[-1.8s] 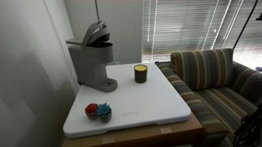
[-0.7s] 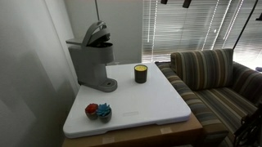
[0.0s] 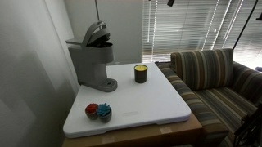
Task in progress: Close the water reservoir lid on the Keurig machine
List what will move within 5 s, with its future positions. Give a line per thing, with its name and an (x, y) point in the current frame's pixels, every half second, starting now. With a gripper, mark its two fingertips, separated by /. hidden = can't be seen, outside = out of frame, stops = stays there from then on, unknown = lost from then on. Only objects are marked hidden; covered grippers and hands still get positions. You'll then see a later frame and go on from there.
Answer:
gray Keurig lid: (96, 33) (96, 33) (96, 33) (96, 33) (96, 33) (96, 33) (96, 34) (97, 36) (98, 40) stops
gripper: (168, 5)/outside (144, 3)/outside (134, 9)/(120, 6) (127, 9)/(112, 5) (112, 9)/(98, 8) (99, 9)/(89, 9) (97, 18)/(95, 18) (107, 27)/(107, 27) (112, 37)/(112, 37) (113, 38)/(113, 38) (101, 24)/(100, 24)

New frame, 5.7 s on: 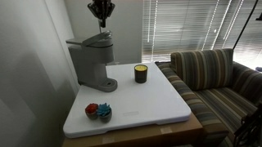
gripper: (103, 27)/(103, 27) (106, 36)/(106, 36) (107, 31)/(107, 31) (113, 24)/(112, 24) (109, 23)/(109, 23) (107, 31)/(107, 31) (107, 34)/(107, 34) (109, 38)/(109, 38) (111, 45)/(111, 45) (110, 41)/(110, 41) (108, 24)/(106, 24)

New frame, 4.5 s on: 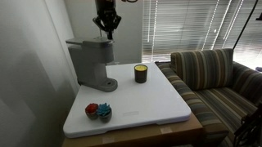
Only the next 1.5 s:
gripper: (110, 40)/(110, 40) (108, 23)/(106, 23) (111, 19)/(100, 20) (112, 17)/(95, 17)

